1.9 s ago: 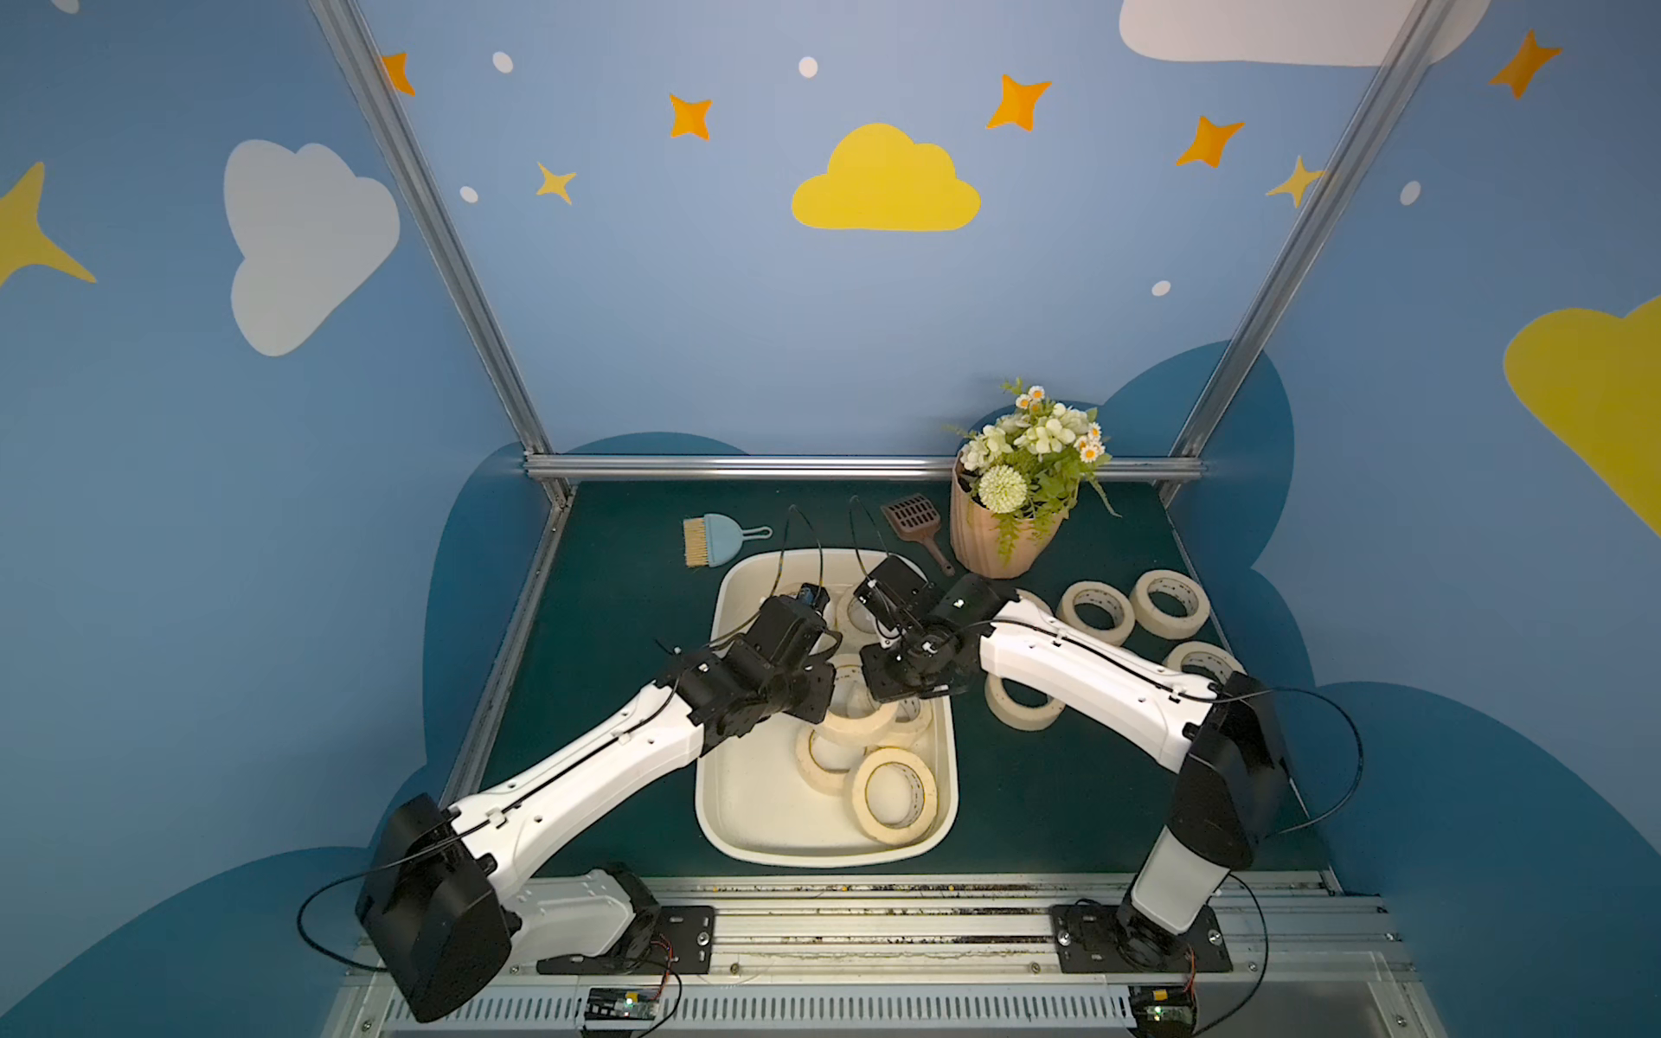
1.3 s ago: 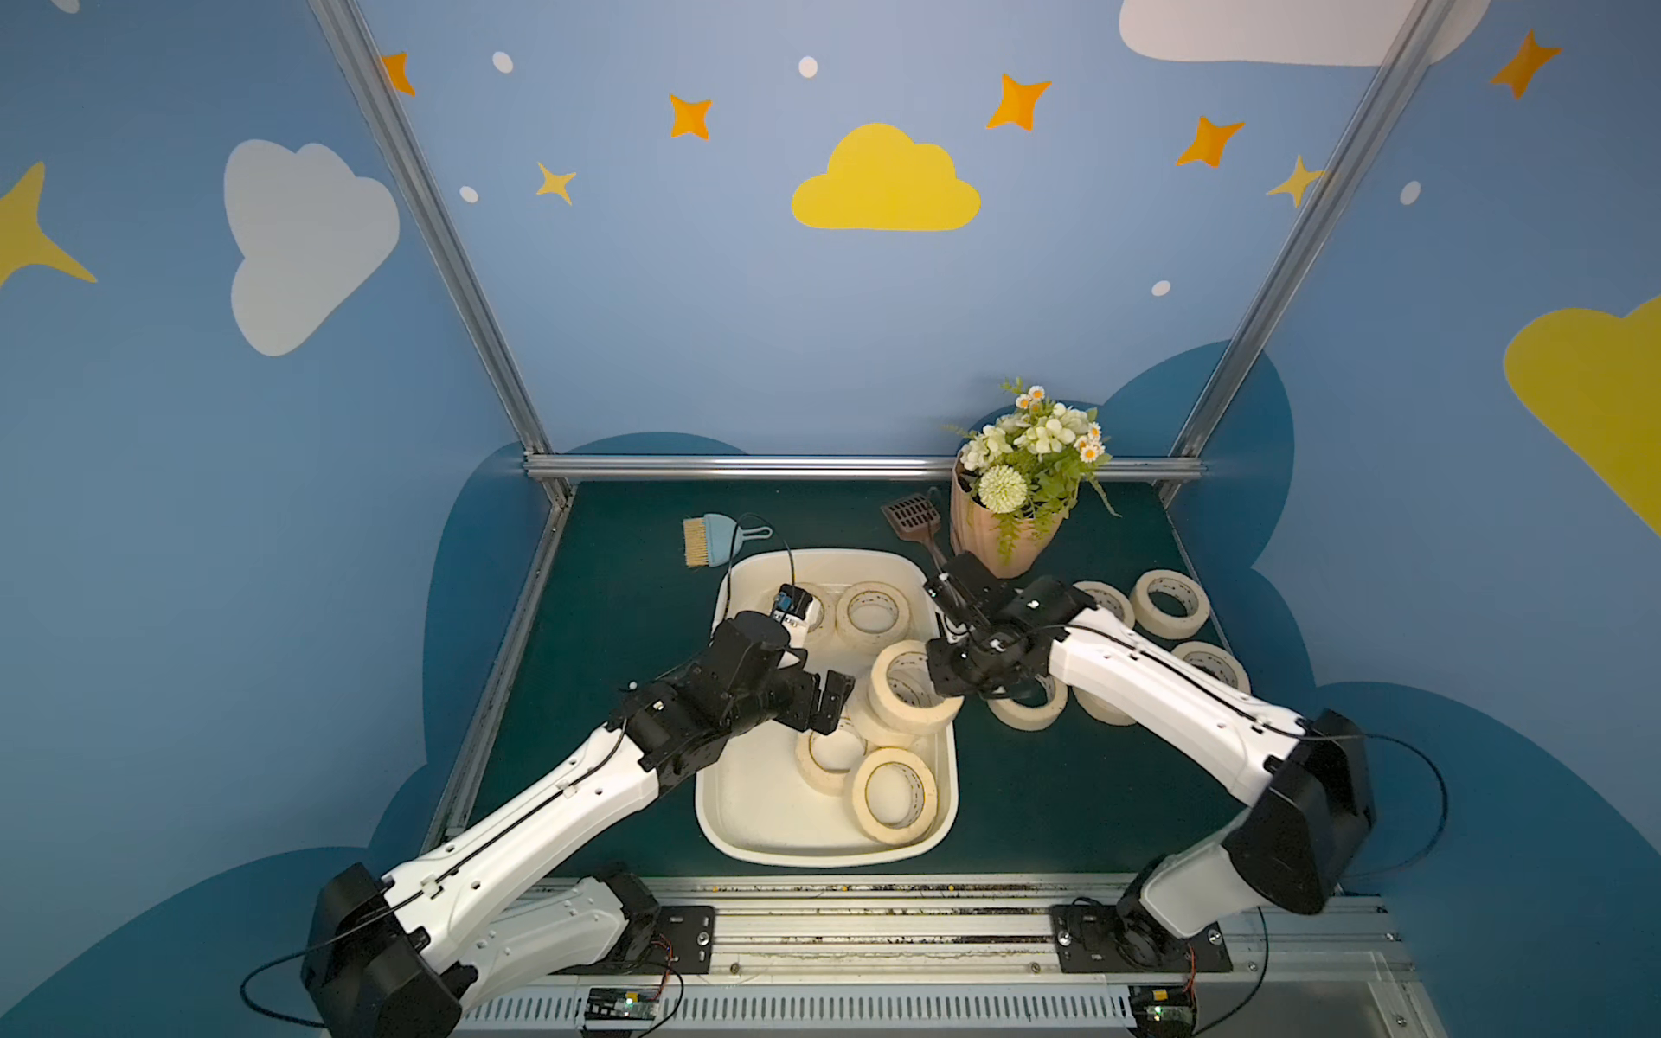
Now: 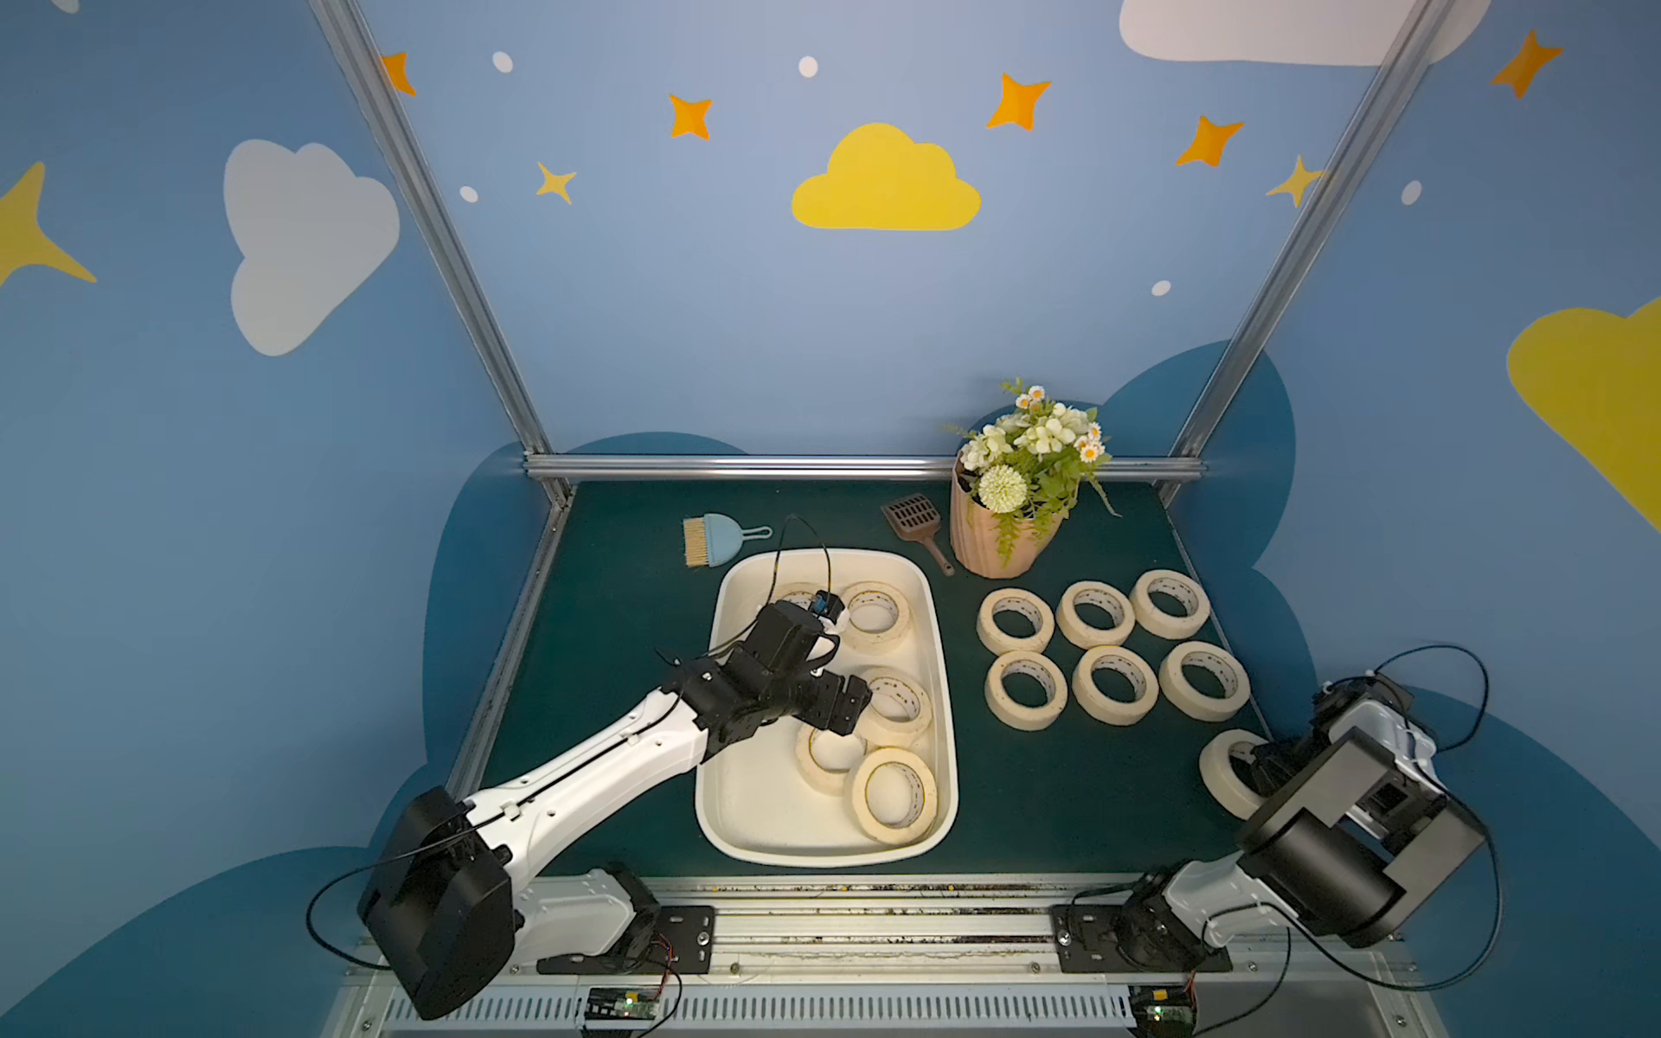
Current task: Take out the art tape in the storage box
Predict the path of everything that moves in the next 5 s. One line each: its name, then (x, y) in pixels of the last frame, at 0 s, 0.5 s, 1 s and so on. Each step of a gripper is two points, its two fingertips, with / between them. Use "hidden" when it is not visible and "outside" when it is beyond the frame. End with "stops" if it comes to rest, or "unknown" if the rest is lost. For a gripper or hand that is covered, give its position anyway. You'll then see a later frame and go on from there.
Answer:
cream tape roll: (888, 703) (888, 703) (888, 704) (888, 705) (885, 706) (886, 701) (895, 694) (943, 677) (1076, 751) (1122, 764) (1134, 757)
robot's left gripper: (814, 670)/(868, 695) (817, 705)/(870, 732) (825, 708)/(878, 734) (844, 683)/(898, 706) (863, 682)/(876, 687) (857, 676)/(868, 682) (865, 672)/(877, 678) (838, 659)/(899, 688) (832, 702)/(886, 729) (840, 720)/(891, 749) (839, 740)/(886, 766)
robot's right gripper: (1271, 805)/(1279, 817) (1265, 781)/(1291, 819) (1171, 689)/(1219, 725) (1073, 721)/(1127, 740) (1030, 742)/(1087, 747) (926, 696)/(965, 695) (911, 679)/(927, 681) (951, 667)/(962, 668) (1135, 780)/(1146, 787) (1155, 790)/(1164, 800) (1161, 744)/(1197, 780)

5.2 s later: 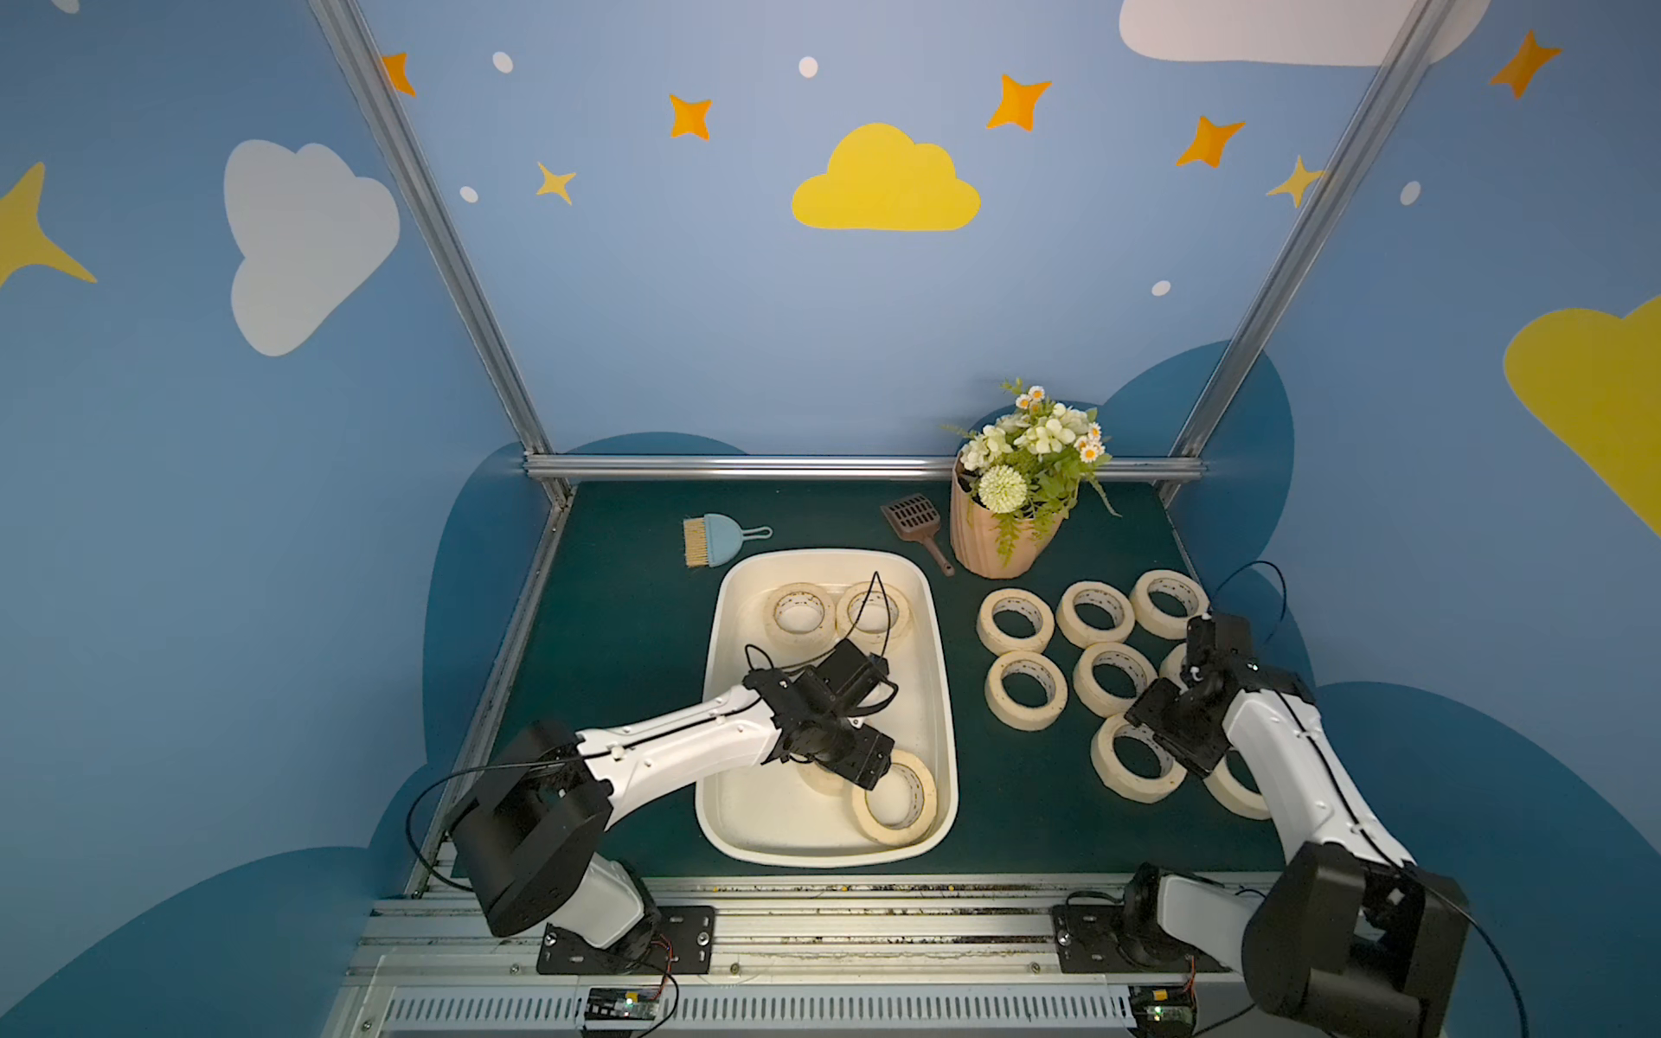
cream tape roll: (893, 794) (895, 778) (875, 737) (881, 726) (998, 758) (1044, 772) (1034, 768) stops
cream tape roll: (836, 747) (836, 747) (836, 747) (836, 747) (836, 747) (836, 747) (836, 747) (829, 747) (806, 746) (783, 745) (798, 711)
white plastic storage box: (828, 706) (828, 706) (828, 706) (828, 706) (828, 706) (828, 706) (828, 706) (823, 706) (799, 704) (775, 703) (773, 703)
robot's left gripper: (842, 742)/(885, 766) (864, 753)/(876, 761) (847, 714)/(857, 720) (837, 693)/(885, 721) (785, 685)/(843, 705) (775, 730)/(830, 744) (754, 728)/(812, 736) (746, 720)/(806, 728) (703, 706)/(765, 702) (733, 718)/(781, 717) (765, 711)/(774, 712)
robot's right gripper: (1139, 723)/(1179, 756) (1003, 737)/(1049, 744) (912, 734)/(955, 732) (904, 724)/(912, 723) (1028, 722)/(1040, 725) (1076, 791)/(1088, 796) (1060, 779)/(1085, 788) (980, 691)/(1024, 695) (917, 706)/(956, 699) (932, 673)/(974, 665) (879, 679)/(920, 668)

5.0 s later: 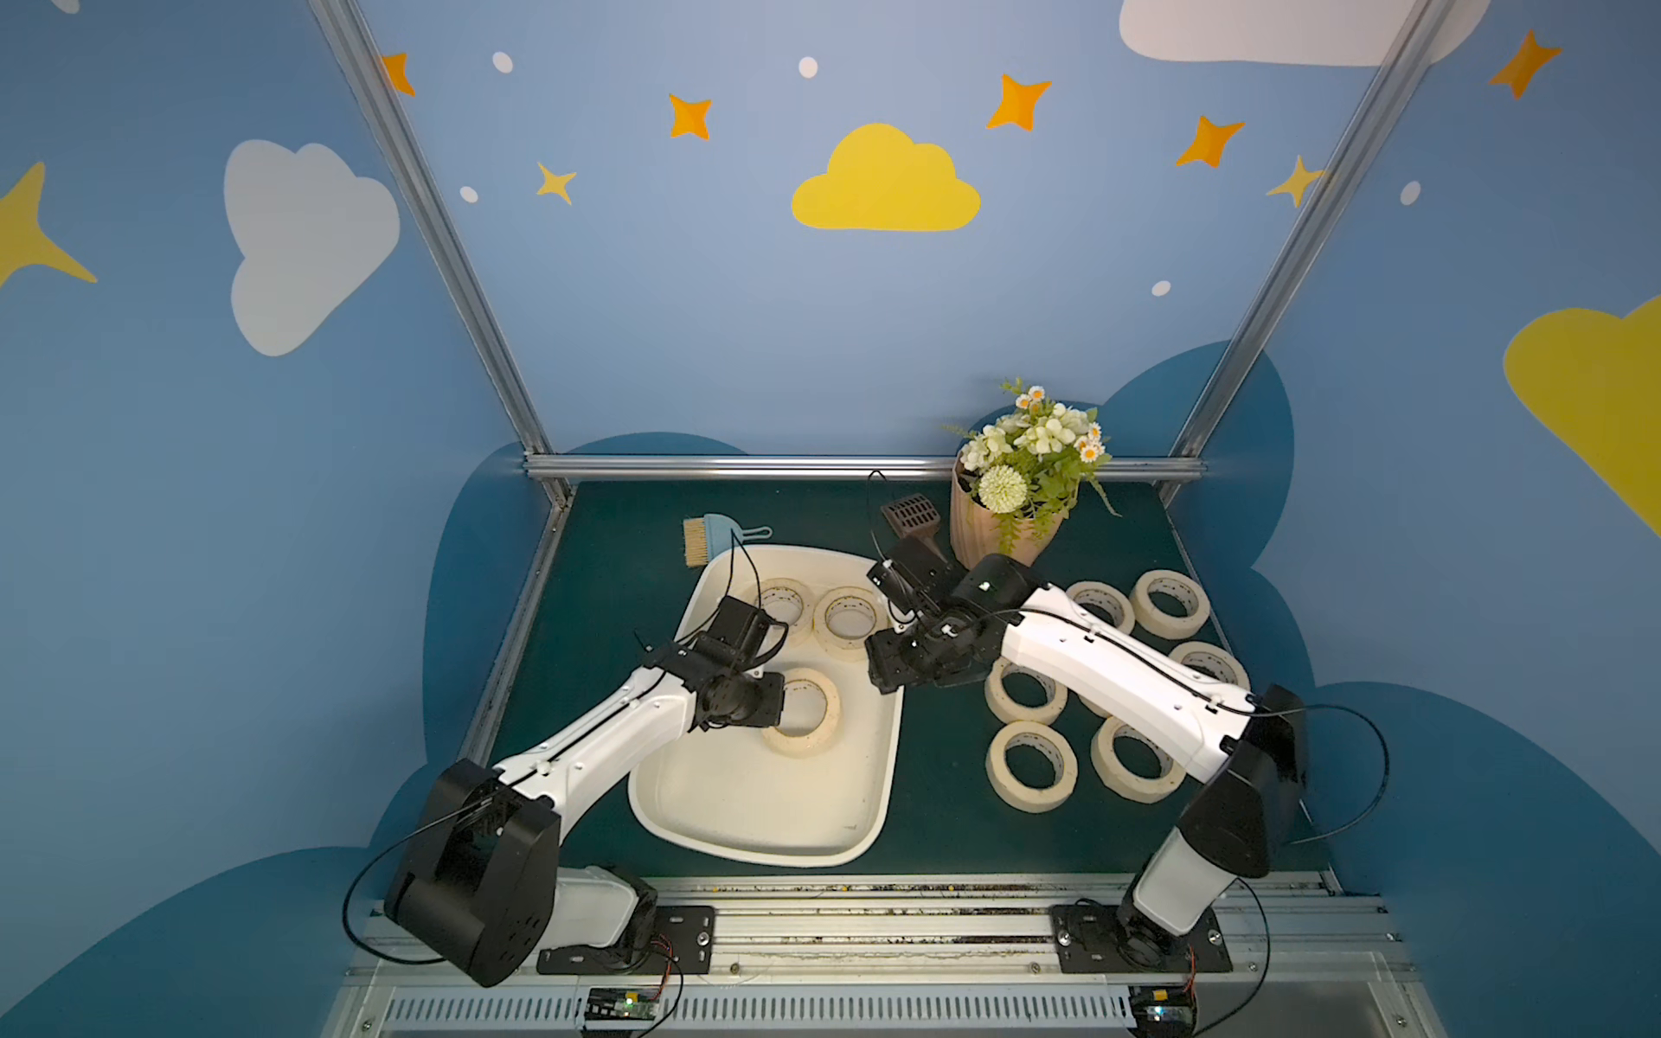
cream tape roll: (799, 708) (815, 698) (893, 657) (956, 655) (950, 623) (930, 617) stops
cream tape roll: (779, 610) (779, 610) (779, 610) (779, 610) (775, 612) (773, 612) (772, 613) (764, 616) (803, 641) (835, 658) (868, 661)
robot's left gripper: (766, 706)/(775, 706) (778, 683)/(791, 686) (760, 663)/(822, 675) (752, 626)/(807, 630) (730, 598)/(783, 597) (716, 602)/(769, 599) (723, 604)/(769, 602) (738, 613)/(748, 613) (775, 631)/(786, 633) (792, 653)/(803, 655) (798, 649)/(849, 660)
robot's right gripper: (872, 679)/(913, 668) (837, 682)/(849, 679) (917, 653)/(927, 652) (1030, 667)/(1042, 667) (970, 618)/(981, 617) (949, 613)/(959, 612) (950, 621)/(988, 617) (950, 681)/(991, 675) (854, 670)/(891, 663) (839, 666)/(873, 660) (882, 660)/(892, 659)

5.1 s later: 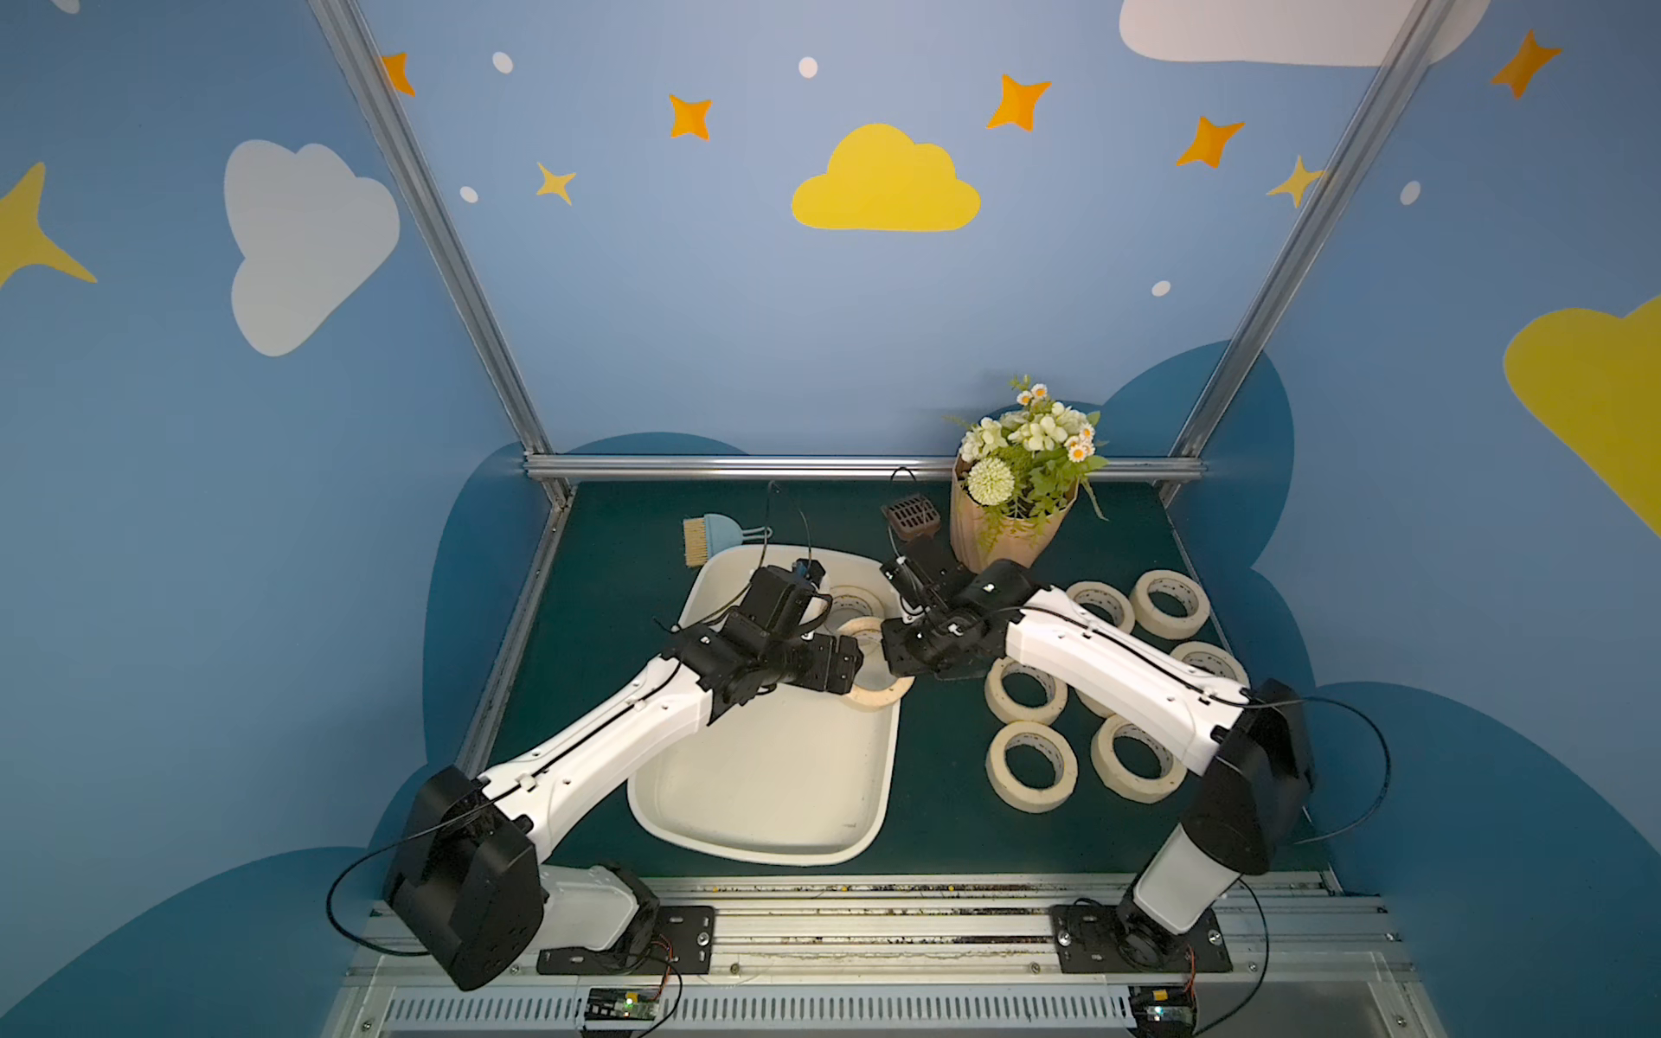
cream tape roll: (872, 662) (947, 657) (994, 680) (947, 703) (942, 685) stops
cream tape roll: (849, 620) (849, 620) (849, 620) (849, 620) (849, 620) (843, 626) (835, 649) (846, 677) stops
robot's left gripper: (800, 646)/(857, 658) (870, 621)/(923, 638) (856, 630)/(906, 643) (772, 604)/(827, 610) (773, 616)/(825, 618) (800, 619)/(830, 622) (784, 624)/(793, 626) (811, 662)/(820, 666) (816, 664)/(826, 668) (810, 667)/(822, 672) (821, 658)/(834, 663)
robot's right gripper: (893, 659)/(904, 657) (980, 661)/(992, 662) (1017, 684)/(1029, 685) (975, 703)/(987, 702) (959, 685)/(984, 686) (957, 691)/(995, 689) (940, 711)/(980, 706) (889, 666)/(926, 663) (892, 661)/(892, 661) (883, 660)/(913, 659) (873, 668)/(906, 665)

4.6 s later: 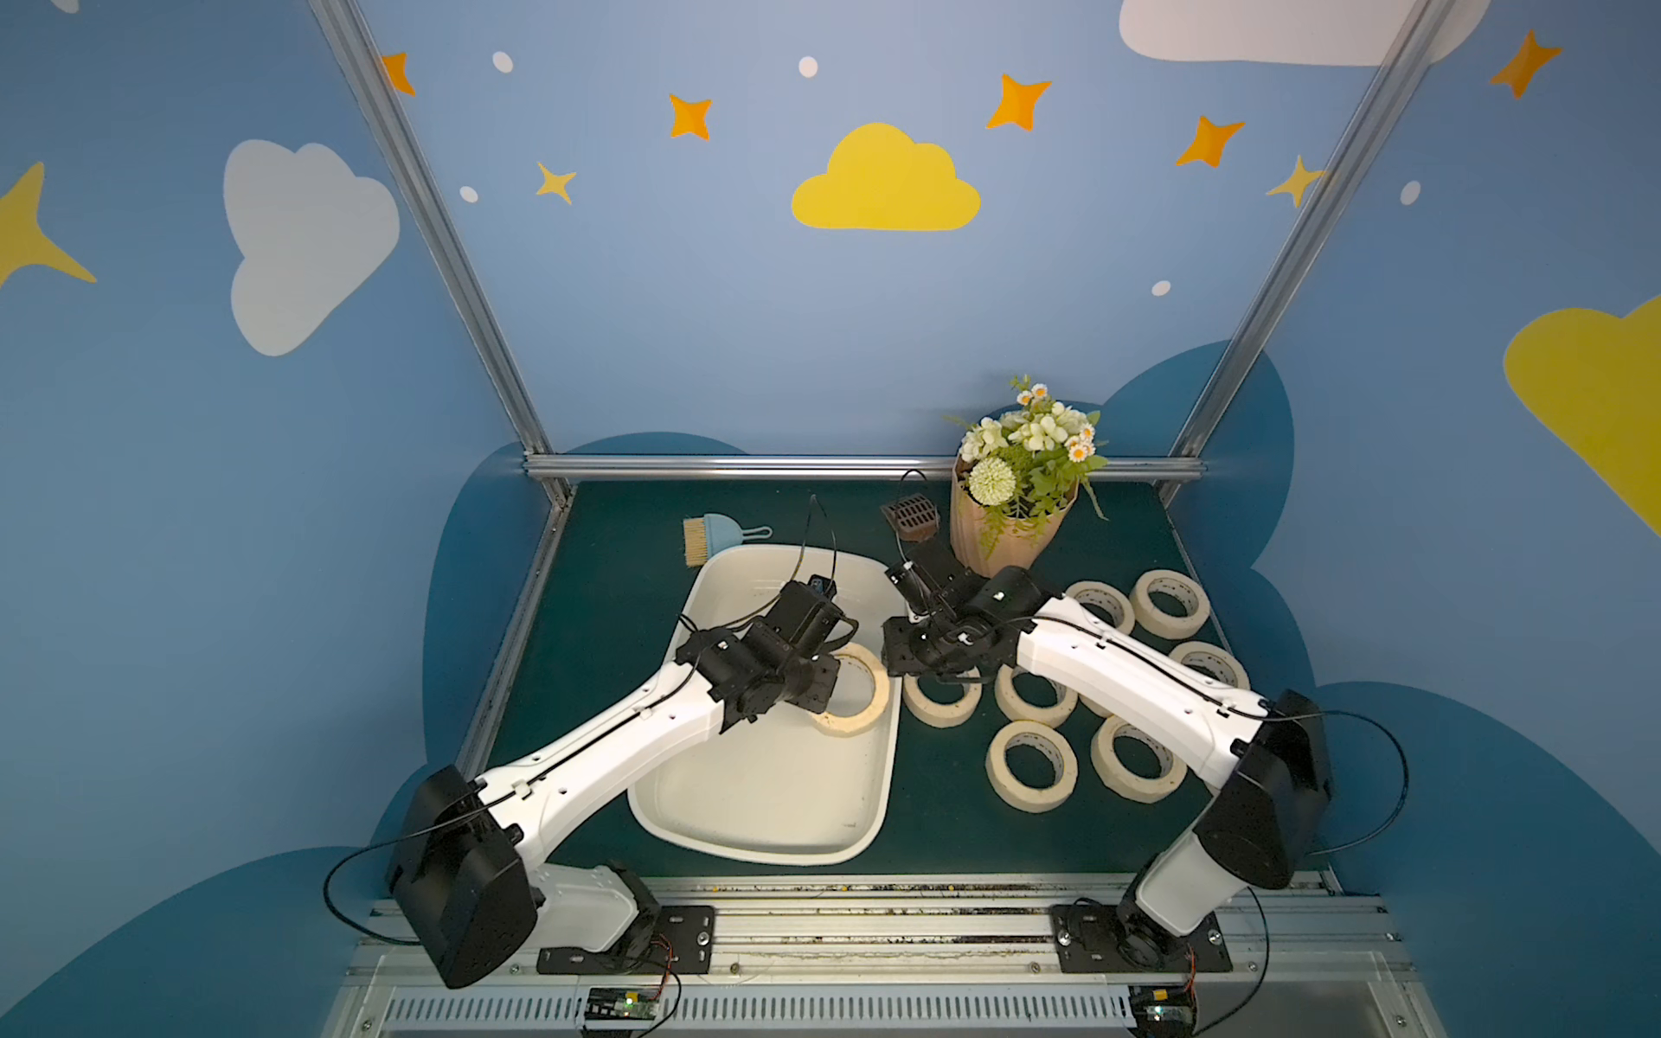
cream tape roll: (846, 688) (862, 678) (898, 672) (946, 709) (955, 764) (940, 762) stops
robot's left gripper: (808, 666)/(821, 670) (823, 656)/(836, 661) (816, 641)/(874, 664) (702, 639)/(774, 658) (646, 650)/(718, 647) (643, 654)/(711, 649) (653, 646)/(720, 646) (658, 636)/(722, 642) (647, 622)/(707, 626) stops
robot's right gripper: (881, 660)/(914, 659) (875, 668)/(908, 666) (898, 669)/(910, 668) (992, 706)/(1005, 705) (956, 765)/(968, 763) (956, 754)/(968, 752) (940, 736)/(1003, 726) (1065, 689)/(1136, 703) (1105, 697)/(1175, 718) (1073, 650)/(1136, 659) (1064, 627)/(1126, 633)

